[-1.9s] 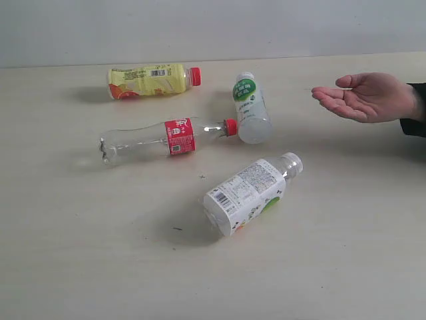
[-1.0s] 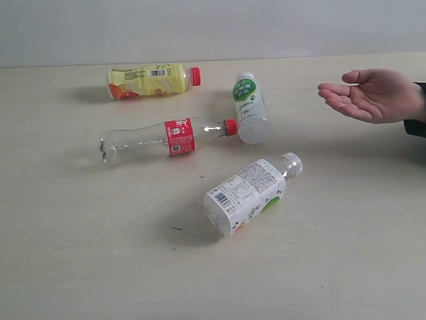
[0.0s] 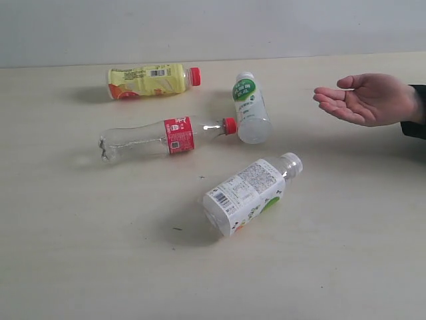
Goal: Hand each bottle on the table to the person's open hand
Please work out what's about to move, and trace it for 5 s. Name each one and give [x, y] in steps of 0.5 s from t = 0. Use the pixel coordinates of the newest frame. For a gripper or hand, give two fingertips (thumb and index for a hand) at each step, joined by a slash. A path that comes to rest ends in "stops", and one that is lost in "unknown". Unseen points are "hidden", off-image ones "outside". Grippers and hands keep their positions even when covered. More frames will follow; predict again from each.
clear cola bottle with red label: [166, 137] [166, 138] [166, 138] [166, 138] [166, 138] [166, 138] [166, 139] [153, 137] [206, 72] [348, 57] [363, 68]
robot's left gripper: outside outside outside [124, 78]/[125, 83] [130, 90]/[136, 135] [142, 119]/[147, 156] [150, 146]/[153, 168] [137, 145]/[140, 164] [154, 86]/[172, 108] [329, 79]/[373, 80] [391, 101]/[419, 77]

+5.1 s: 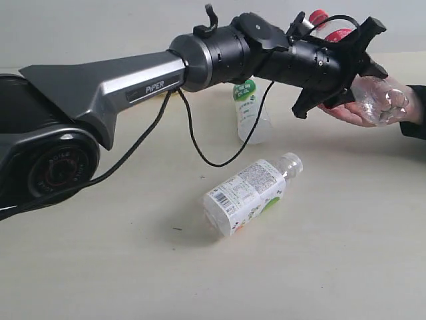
clear cola bottle with red label: [358, 71] [352, 78] [350, 84] [350, 89] [351, 93] [353, 90] [361, 79] [375, 66] [422, 32] hidden hidden
person's hand: [335, 84]/[314, 93] [338, 84]/[317, 94] [341, 85]/[319, 97] [345, 85]/[321, 101] [348, 86]/[322, 105] [351, 83]/[325, 102] [359, 73]/[333, 87] [374, 58]/[349, 66] [419, 23]/[396, 28] outside outside
robot's left gripper: [394, 104]/[419, 79] [392, 117]/[414, 92] [374, 126]/[394, 103] [370, 139]/[401, 104] [370, 148]/[411, 104] [384, 130]/outside [375, 122]/[422, 75] [383, 90]/[385, 88] [341, 72]/[342, 71] [327, 63]/[328, 63] [276, 83]/[277, 83]

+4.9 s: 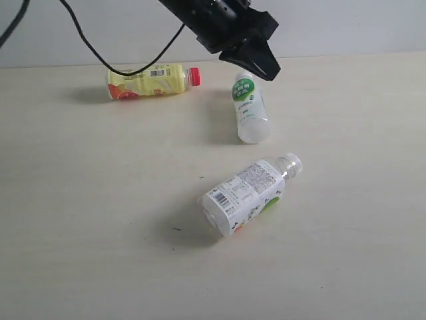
white bottle with green label: [251, 109] [251, 109] [251, 109] [251, 109] [251, 109] [251, 109] [251, 109] [249, 108] [240, 89] [295, 78] [345, 70]
person's hand: outside outside [355, 81]/[339, 84] [343, 84]/[326, 87] [343, 85]/[322, 90] [343, 81]/[320, 90] [343, 80]/[319, 91] [343, 80]/[319, 91] [342, 82]/[318, 93] [344, 86]/[318, 97] [342, 88]/[316, 100]
robot's left gripper: [286, 82]/[286, 82] [255, 63]/[255, 63] [239, 47]/[239, 47] [233, 16]/[233, 16] [236, 21]/[237, 21] [273, 54]/[280, 54] [243, 105]/[300, 104] [244, 125]/[292, 127] [240, 109]/[275, 112] [288, 97]/[332, 100] [345, 95]/[398, 90]

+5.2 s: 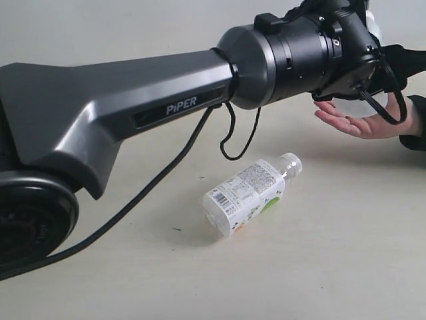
white bottle with green label: [363, 67] [351, 104] [360, 105] [360, 105] [358, 106] [357, 105] [355, 105] [423, 70] hidden hidden hidden
person's hand: [341, 88]/[314, 101] [346, 92]/[318, 108] [350, 91]/[321, 109] [351, 91]/[321, 109] [353, 89]/[321, 107] [354, 87]/[321, 103] [353, 80]/[318, 93] [423, 30]/[408, 31] outside outside outside
robot's left gripper: [359, 90]/[412, 81] [352, 126]/[399, 116] [363, 132]/[410, 122] [361, 133]/[414, 122] [352, 134]/[425, 120] [342, 115]/[418, 107] [331, 78]/[413, 85] [306, 38]/[386, 70] [286, 22]/[353, 68] [312, 40]/[313, 40] [289, 45]/[290, 45]

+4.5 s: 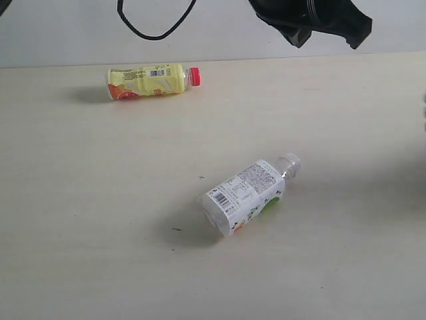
wide clear bottle with white label: [250, 194] [250, 194] [250, 194] [250, 194] [250, 194] [250, 194] [249, 191] [251, 185] [290, 141] [364, 57] [392, 29]
person's hand: outside outside outside [349, 74]/[333, 76] [350, 74]/[334, 77] [350, 73]/[336, 76] [348, 75]/[333, 80] [347, 76]/[331, 82] [347, 77]/[331, 82] stops
robot's left gripper: [312, 40]/[313, 40] [289, 45]/[290, 45] [298, 53]/[299, 54] [267, 106]/[267, 106] [244, 150]/[279, 181] [237, 151]/[281, 192] [233, 177]/[274, 219] [240, 195]/[266, 222] [268, 162]/[303, 183] [386, 32]/outside [421, 31]/outside

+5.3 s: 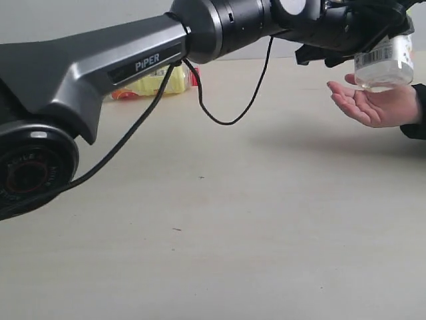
wide clear bottle with white label: [385, 39] [373, 66] [365, 79] [364, 82] [367, 89] [370, 92] [365, 96] [366, 96] hidden hidden hidden
person's hand: [345, 78]/[328, 83] [347, 78]/[329, 85] [349, 79]/[330, 86] [349, 79]/[330, 87] [351, 79]/[330, 90] [353, 80]/[331, 93] [351, 81]/[327, 98] [353, 79]/[326, 97] outside outside outside
robot's left gripper: [393, 56]/outside [385, 96]/outside [380, 108]/[419, 82] [379, 108]/[417, 82] [377, 113]/[421, 84] [375, 116]/[423, 85] [360, 125]/[409, 98] [370, 119]/outside [364, 83]/outside [307, 51]/[362, 38] [262, 36]/[309, 40]

